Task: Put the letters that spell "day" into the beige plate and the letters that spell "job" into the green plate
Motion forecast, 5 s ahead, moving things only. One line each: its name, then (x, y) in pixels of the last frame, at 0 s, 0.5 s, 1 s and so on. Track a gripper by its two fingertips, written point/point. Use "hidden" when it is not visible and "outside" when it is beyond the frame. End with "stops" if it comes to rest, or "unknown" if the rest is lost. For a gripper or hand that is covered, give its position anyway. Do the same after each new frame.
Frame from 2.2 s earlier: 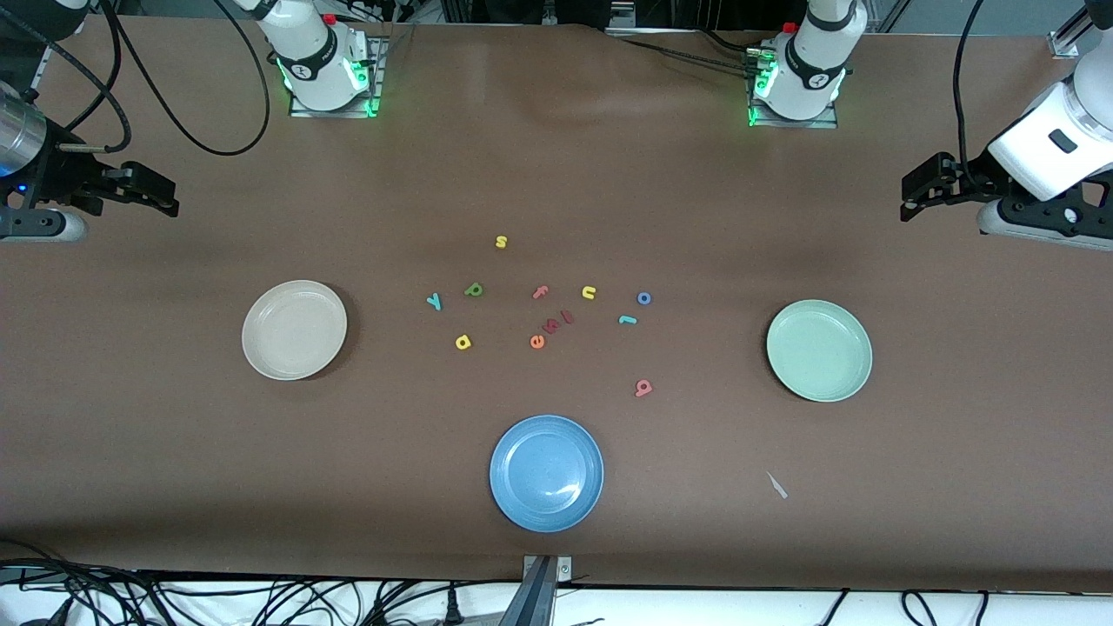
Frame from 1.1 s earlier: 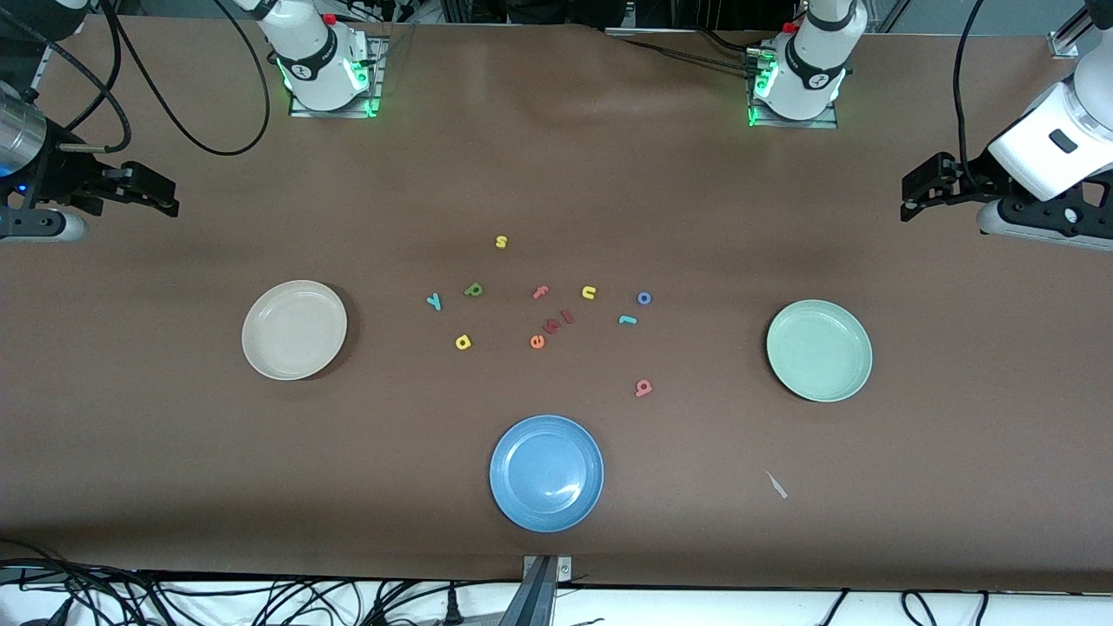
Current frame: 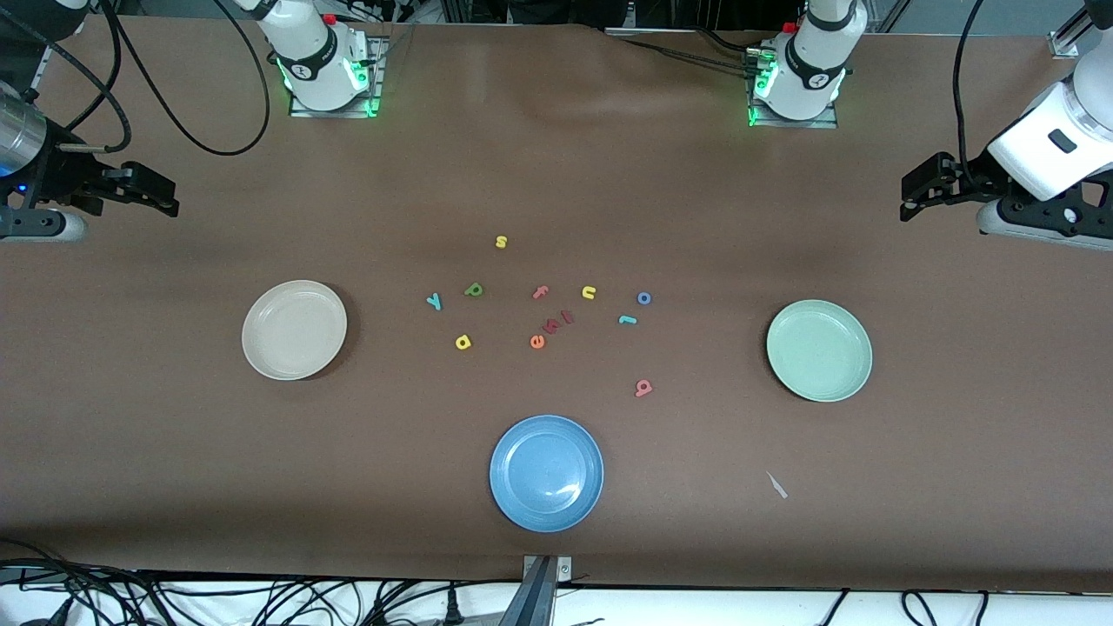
robot's left gripper: (904, 215)/(976, 227) (904, 215)/(976, 227) (904, 215)/(976, 227) (904, 215)/(976, 227) (904, 215)/(976, 227) (903, 215)/(975, 227) (900, 214)/(971, 226) (895, 211)/(966, 224) (839, 213)/(905, 231) (743, 231)/(797, 256) (665, 255)/(709, 286)
robot's right gripper: (105, 210)/(174, 211) (105, 210)/(174, 211) (105, 209)/(174, 210) (105, 209)/(174, 210) (105, 209)/(174, 210) (105, 208)/(174, 210) (106, 208)/(175, 210) (106, 208)/(174, 210) (130, 223)/(195, 223) (154, 236)/(216, 236) (221, 258)/(279, 252)

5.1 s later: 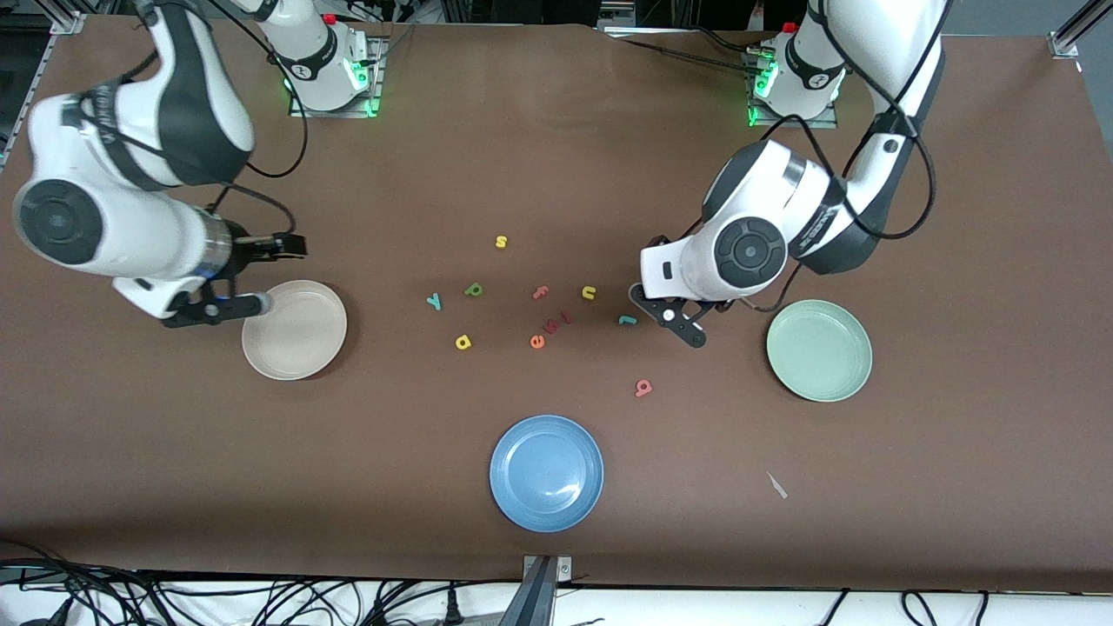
robot's left gripper: (661, 260)/(702, 292) (641, 269)/(673, 308) (634, 284)/(657, 327) (634, 296)/(648, 339) (627, 302)/(632, 327) (629, 309)/(632, 331) (628, 309)/(631, 332) (626, 304)/(629, 327) (630, 312)/(631, 326) (630, 318)/(631, 322) (660, 316)/(661, 320)
robot's right gripper: (239, 261)/(295, 253) (291, 275)/(344, 264) (332, 303)/(381, 285) (354, 324)/(401, 306) (366, 323)/(411, 302) (387, 318)/(428, 295) (397, 316)/(435, 290) (404, 316)/(441, 290) (409, 312)/(445, 287) stops

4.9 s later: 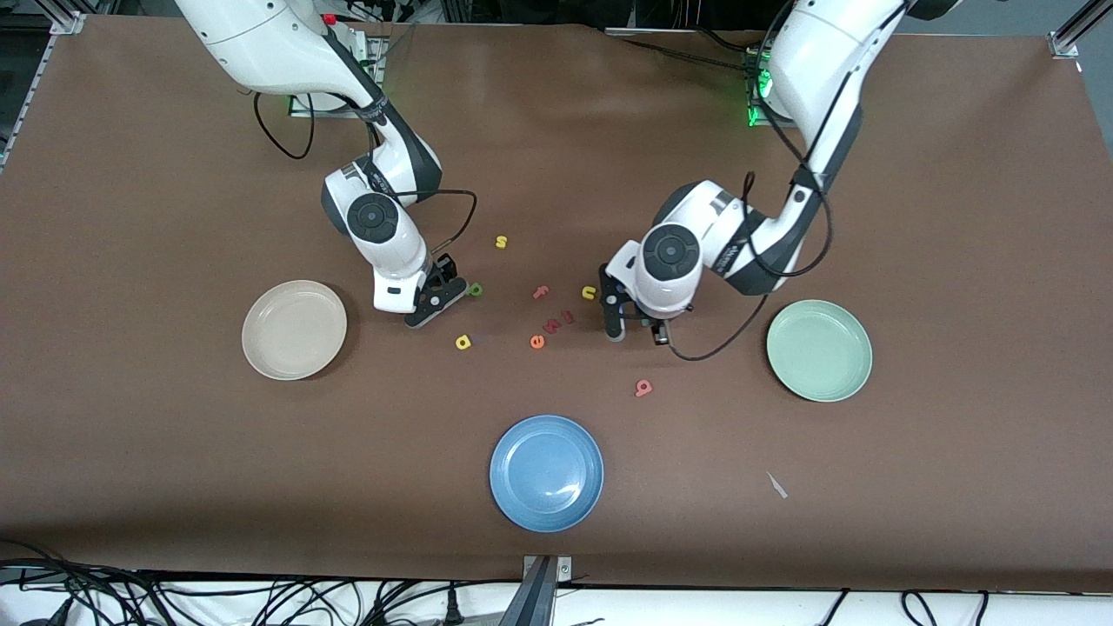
robot's left gripper: (653, 316)/(654, 320) (740, 328)/(741, 332) (811, 341)/(812, 344) (842, 334)/(844, 338) (841, 337)/(842, 341) (838, 326)/(850, 354) (815, 306)/(839, 347) (751, 290)/(786, 322) (679, 273)/(722, 292) (632, 280)/(671, 288) (631, 290)/(662, 294)
robot's right gripper: (416, 309)/(443, 289) (418, 309)/(440, 293) (419, 309)/(439, 294) (422, 308)/(438, 296) (423, 307)/(436, 298) (424, 307)/(435, 299) (425, 306)/(435, 299) (425, 306)/(435, 299) (417, 309)/(427, 302) (371, 317)/(383, 311) (311, 321)/(324, 317)

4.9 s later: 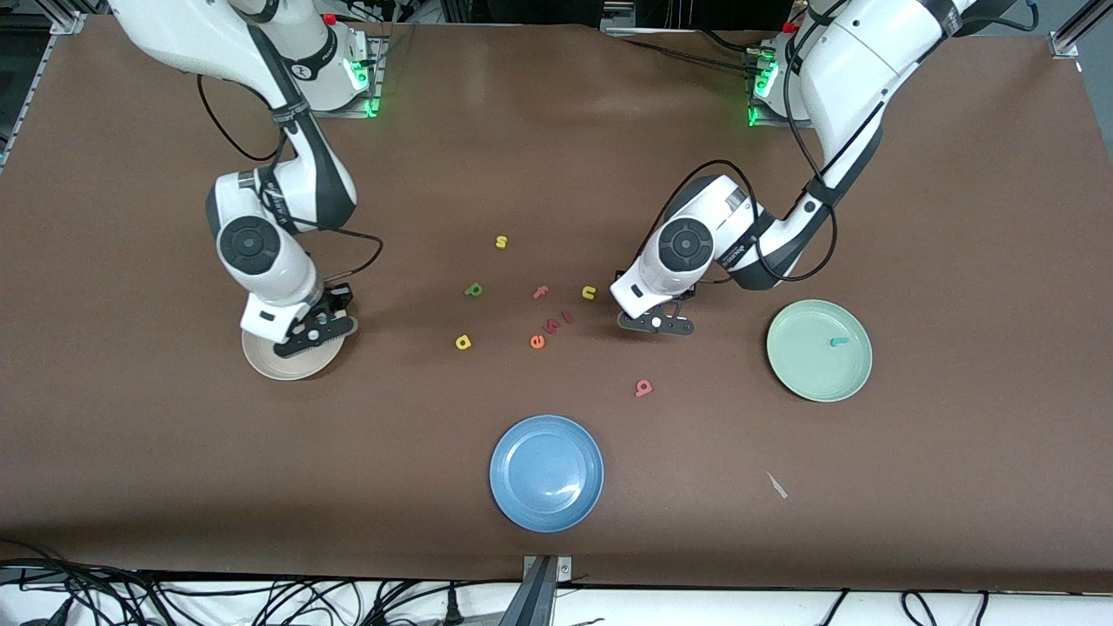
robot's left gripper: (631, 289)/(662, 294) (625, 293)/(654, 296) (631, 296)/(655, 298) (635, 296)/(647, 297) (639, 298)/(650, 299) (663, 299)/(675, 299) (706, 307)/(719, 308) (761, 317)/(773, 321) (798, 320)/(811, 324) stops
robot's right gripper: (317, 321)/(330, 316) (291, 322)/(304, 320) (289, 325)/(320, 321) (301, 326)/(346, 317) (340, 321)/(386, 314) (370, 326)/(416, 317) (394, 333)/(439, 322) (408, 342)/(453, 330) (422, 340)/(465, 327) (430, 342)/(473, 328) (435, 347)/(477, 333)

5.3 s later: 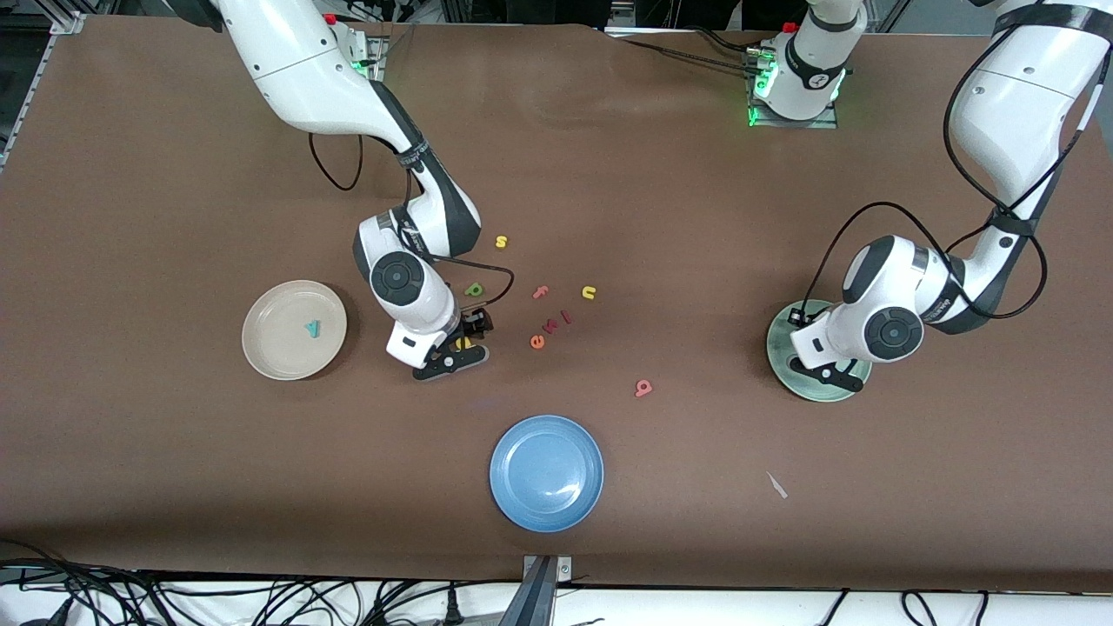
robot's left gripper: (803, 322)/(816, 327) (788, 317)/(830, 332) (769, 309)/(813, 328) (751, 307)/(796, 331) (714, 314)/(758, 341) (662, 334)/(703, 364) (650, 358)/(678, 386) (640, 373)/(663, 399) (630, 369)/(652, 396) (633, 374)/(652, 397) (638, 382)/(647, 393)
robot's right gripper: (437, 349)/(478, 335) (442, 349)/(476, 338) (445, 349)/(474, 340) (448, 349)/(470, 342) (450, 349)/(468, 343) (452, 349)/(466, 344) (452, 349)/(466, 345) (453, 349)/(466, 345) (428, 350)/(442, 347) (382, 349)/(396, 345) (348, 343)/(361, 337)

